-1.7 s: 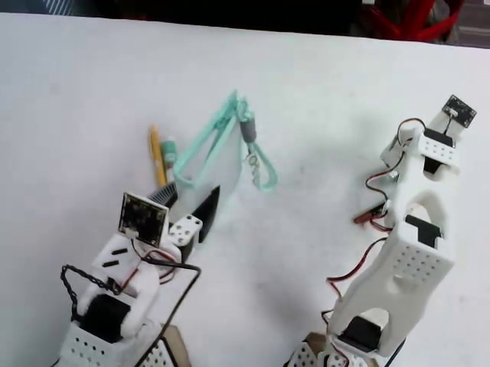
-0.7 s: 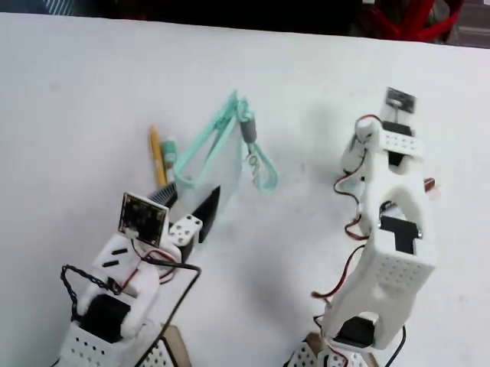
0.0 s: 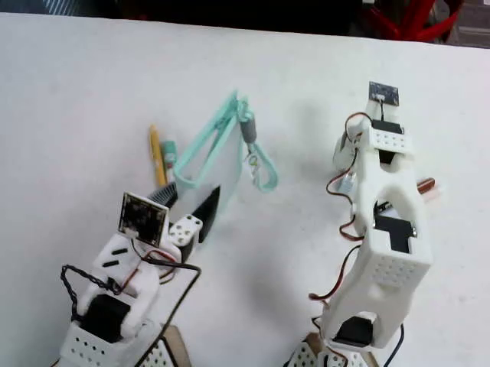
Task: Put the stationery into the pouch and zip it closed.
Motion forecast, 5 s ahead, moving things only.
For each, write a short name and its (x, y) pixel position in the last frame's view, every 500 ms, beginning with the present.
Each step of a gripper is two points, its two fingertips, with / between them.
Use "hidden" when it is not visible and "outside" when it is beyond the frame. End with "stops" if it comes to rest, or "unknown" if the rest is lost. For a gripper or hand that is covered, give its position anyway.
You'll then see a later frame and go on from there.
translucent pouch with mint zipper: (214, 162) (214, 162) (216, 163) (217, 165) (218, 165) (218, 165) (218, 165) (216, 165) (217, 167) (221, 169) (221, 167)
light blue eraser: (349, 180) (350, 175) (351, 160) (351, 142) (316, 112) (274, 121) (220, 113) (198, 128) (199, 131) (207, 137) (207, 134)
left gripper: (184, 180)/(220, 185) (184, 180)/(220, 185) (186, 184)/(223, 191) (190, 187)/(225, 199) stops
right gripper: (345, 168)/(361, 174) (345, 163)/(361, 169) (345, 146)/(362, 152) (345, 127)/(363, 131) (300, 101)/(328, 100) (258, 110)/(282, 99) (203, 104)/(224, 90) (181, 119)/(198, 105) (182, 127)/(201, 110) (192, 136)/(214, 117) (193, 130)/(213, 116)

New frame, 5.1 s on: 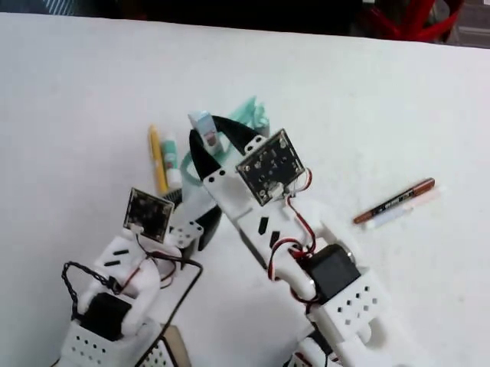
red and black marker: (394, 201) (394, 201) (394, 201) (394, 201) (394, 201) (394, 201) (395, 201) (394, 200) (391, 196) (391, 190) (369, 178)
right gripper: (192, 128)/(212, 115) (199, 135)/(219, 121) (253, 139)/(278, 129) (320, 142)/(349, 139) (387, 145)/(421, 149) (411, 177)/(436, 191) (412, 177)/(434, 191) (410, 177)/(427, 190) (409, 174)/(421, 183) (412, 170)/(420, 180) (390, 147)/(399, 156)

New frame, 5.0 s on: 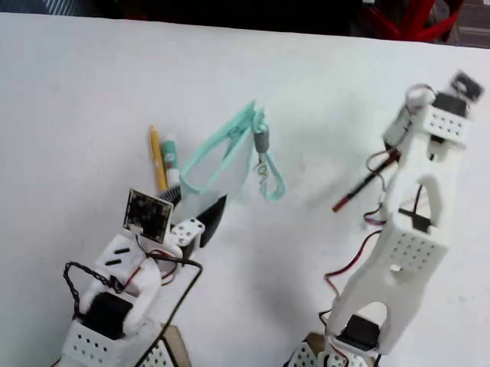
red and black marker: (369, 178) (335, 141) (291, 92) (246, 86) (217, 95) (210, 125) hidden hidden hidden hidden hidden
right gripper: (390, 147)/(399, 156) (348, 93)/(362, 96) (304, 28)/(325, 25) (248, 18)/(269, 17) (211, 32)/(232, 29) (204, 78)/(223, 74) (182, 120)/(213, 101) (211, 112)/(254, 92) (311, 122)/(350, 120) (430, 165)/(459, 183) (430, 177)/(454, 193)

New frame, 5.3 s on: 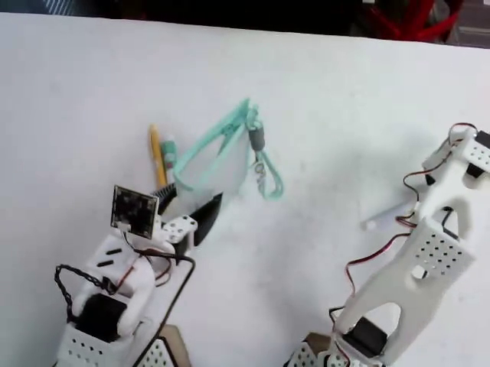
pastel white pen: (403, 208) (406, 208) (350, 167) (295, 125) (240, 84) (227, 109) (204, 139) (201, 153) hidden hidden hidden
left gripper: (183, 181)/(223, 193) (183, 181)/(223, 193) (183, 181)/(223, 193) (183, 181)/(223, 193) (183, 181)/(223, 193) (183, 181)/(223, 193) (183, 181)/(223, 193) (183, 181)/(223, 193) (183, 181)/(223, 193) (162, 180)/(206, 191) (137, 178)/(184, 189)
right gripper: (430, 183)/(449, 197) (439, 186)/(446, 194) (378, 134)/(388, 137) (316, 81)/(331, 80) (255, 29)/(273, 22) (229, 53)/(247, 49) (189, 98)/(205, 90) (184, 123)/(204, 111) (189, 128)/(223, 110) (199, 127)/(230, 111) (210, 124)/(234, 113)

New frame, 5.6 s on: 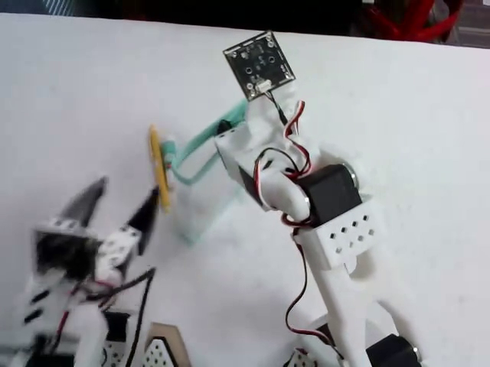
green and white glue stick: (171, 164) (171, 164) (171, 164) (171, 164) (171, 164) (171, 164) (171, 167) (174, 180) hidden (171, 119) (196, 117)
left gripper: (106, 177)/(158, 186) (103, 157)/(153, 161) (100, 138)/(148, 136) (128, 144)/(166, 143) (146, 155)/(176, 155) (159, 162)/(179, 162) (162, 165)/(180, 165) (163, 165)/(181, 165) (136, 131)/(160, 133) (145, 102)/(174, 109) (166, 102)/(195, 115)
right gripper: (223, 121)/(240, 115) (225, 123)/(240, 117) (227, 124)/(240, 119) (227, 125)/(240, 119) (227, 125)/(240, 119) (227, 125)/(240, 119) (229, 124)/(241, 119) (232, 123)/(244, 117) stops

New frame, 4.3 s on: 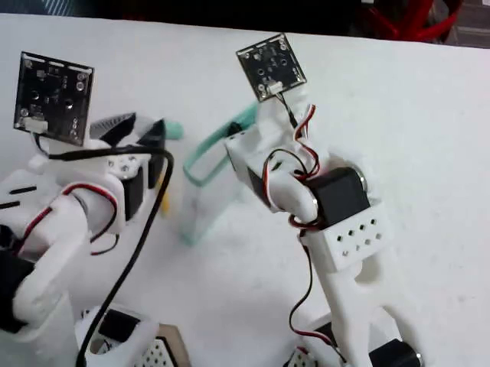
green and white glue stick: (159, 128) (189, 105) (205, 135) (184, 154) (193, 155) hidden hidden hidden hidden hidden hidden
left gripper: (136, 113)/(164, 119) (159, 84)/(190, 95) (175, 130)/(203, 144) (154, 149)/(182, 161) (166, 142)/(193, 154) (181, 137)/(229, 159) (130, 140)/(177, 148) (106, 143)/(150, 144) (122, 148)/(162, 150) (139, 149)/(168, 149) (145, 149)/(163, 150)

